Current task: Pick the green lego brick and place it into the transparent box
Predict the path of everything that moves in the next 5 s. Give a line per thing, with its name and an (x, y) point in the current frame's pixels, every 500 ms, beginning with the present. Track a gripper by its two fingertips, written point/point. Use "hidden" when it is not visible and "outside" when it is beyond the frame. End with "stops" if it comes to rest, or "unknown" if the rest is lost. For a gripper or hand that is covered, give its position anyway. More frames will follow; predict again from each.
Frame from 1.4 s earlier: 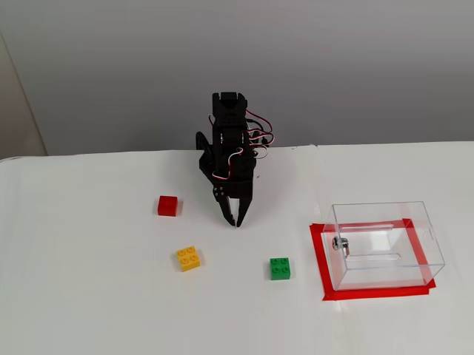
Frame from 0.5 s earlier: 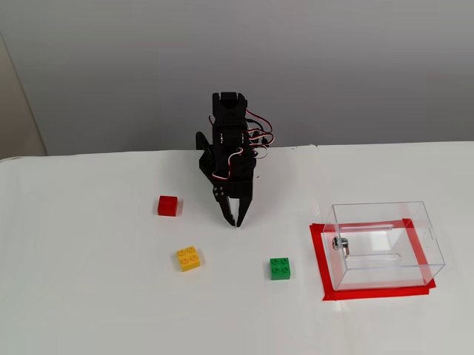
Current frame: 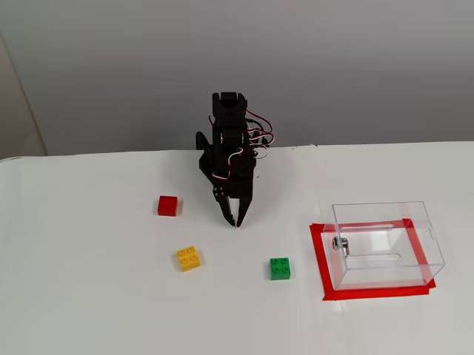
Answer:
black robot gripper: (234, 226)/(238, 226) (234, 226)/(238, 226) (234, 226)/(238, 226) (235, 229)/(240, 230) (240, 228)/(245, 229) (267, 223)/(272, 223) (280, 233)/(285, 234) (285, 246)/(294, 246) (267, 257)/(301, 253) (267, 267)/(302, 263) (266, 271)/(300, 267)

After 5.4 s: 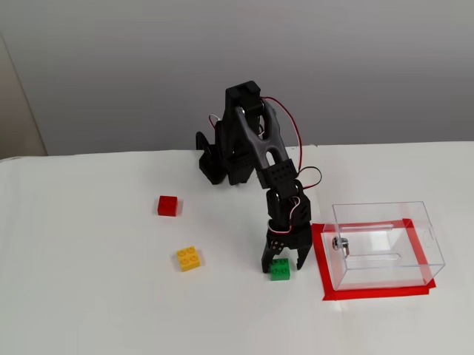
green lego brick: (279, 269) (287, 268) (298, 256) (309, 244) (320, 231) (344, 229) (369, 226) (390, 228) (398, 254) (400, 266) (393, 260)
black robot gripper: (265, 273)/(299, 269) (275, 274)/(298, 271) (286, 264)/(309, 258) (297, 253)/(319, 245) (309, 243)/(330, 232) (335, 241)/(353, 228) (362, 239)/(375, 224) (383, 237)/(393, 221) (381, 240)/(393, 220) (380, 238)/(390, 222) (378, 229)/(383, 226)

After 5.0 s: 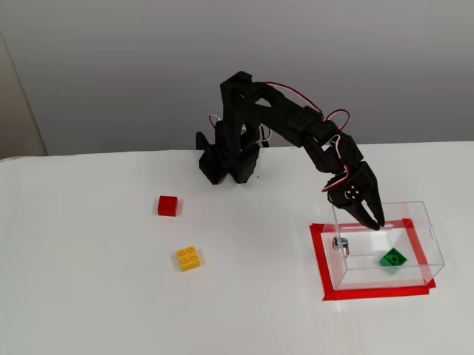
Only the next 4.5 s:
black robot gripper: (378, 229)/(383, 226) (318, 222)/(324, 221) (266, 223)/(272, 223) (242, 229)/(248, 229) (238, 236)/(243, 236) (237, 239)/(242, 240) (236, 234)/(241, 234) (235, 226)/(240, 227) stops

